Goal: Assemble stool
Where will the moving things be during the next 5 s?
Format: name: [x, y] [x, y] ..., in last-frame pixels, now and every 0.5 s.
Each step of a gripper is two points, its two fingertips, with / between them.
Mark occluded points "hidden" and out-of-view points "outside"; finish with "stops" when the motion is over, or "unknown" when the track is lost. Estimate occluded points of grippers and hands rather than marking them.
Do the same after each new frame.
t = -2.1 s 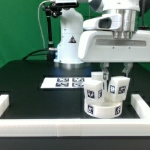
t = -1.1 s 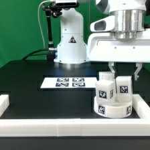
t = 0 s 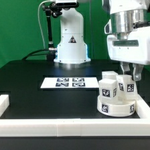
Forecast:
gripper: [129, 78]/[136, 79] [130, 78]/[132, 80] [132, 74]/[135, 77] [132, 69]/[138, 71] [130, 69]/[149, 71] [129, 69]/outside [126, 71]/outside [125, 72]/[148, 69] [126, 73]/[142, 70] [128, 77]/[132, 73] [128, 79]/[127, 75]

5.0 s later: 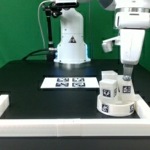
white stool leg: [126, 89] [125, 89] [126, 91] [125, 91] [125, 91] [125, 91] [125, 91] [125, 91] [126, 91] [129, 91] [130, 91]
white stool leg: [109, 91] [108, 92] [106, 92] [105, 92] [105, 92] [105, 92] [105, 92] [105, 92] [104, 92] [105, 92] [106, 92]
white stool leg: [110, 83] [110, 83] [113, 84] [113, 84] [113, 84] [113, 84] [114, 84] [114, 85] stops
gripper: [128, 79]/[127, 75] [127, 78]/[126, 76] [127, 77]/[127, 77] [126, 77]/[127, 76] [125, 77]/[130, 74] [124, 82]/[128, 78] [124, 81]/[127, 79] [123, 81]/[127, 79] [121, 81]/[129, 80] [122, 80]/[135, 80] [124, 79]/[137, 80]

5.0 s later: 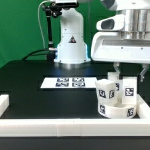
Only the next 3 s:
round white stool seat: [117, 109] [117, 108] [117, 108] [117, 107] [115, 106] [114, 105] [114, 104]
white stool leg: [130, 91] [131, 91] [132, 91] [133, 91] [132, 90] [130, 90] [129, 89]
white stool leg: [106, 92] [106, 92] [105, 91] [106, 91] [105, 90] [104, 89] [103, 89]
white stool leg: [115, 85] [115, 85] [115, 85] [115, 84] [114, 83] [114, 82] [114, 82]
gripper: [124, 79]/[137, 80] [126, 79]/[138, 80] [129, 79]/[138, 81] [134, 78]/[138, 81] [136, 78]/[137, 81] [138, 78]/[135, 81] [139, 77]/[136, 82]

